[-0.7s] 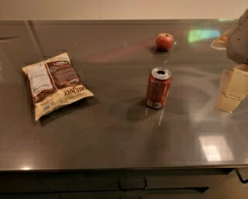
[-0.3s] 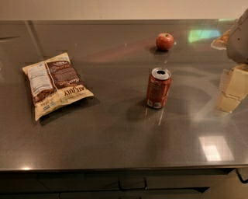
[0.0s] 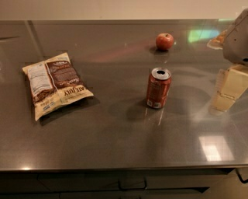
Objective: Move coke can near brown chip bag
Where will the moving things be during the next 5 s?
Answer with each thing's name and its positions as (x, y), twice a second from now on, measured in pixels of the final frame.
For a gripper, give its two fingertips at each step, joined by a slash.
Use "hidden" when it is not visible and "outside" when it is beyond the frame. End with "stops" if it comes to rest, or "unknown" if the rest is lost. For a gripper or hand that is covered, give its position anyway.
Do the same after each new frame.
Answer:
red coke can: (158, 88) (158, 88) (158, 88) (158, 88) (158, 88) (158, 88) (158, 88) (153, 88) (139, 84) (123, 80) (109, 79)
robot gripper with yellow fingers: (214, 113)/(208, 45) (203, 113)/(198, 48) (192, 113)/(187, 52) (182, 112)/(177, 57) (174, 109)/(169, 57) (167, 103)/(163, 65) (160, 96)/(157, 73) (155, 92)/(152, 72) (140, 87)/(137, 68) (123, 83)/(120, 65) (108, 81)/(105, 64)

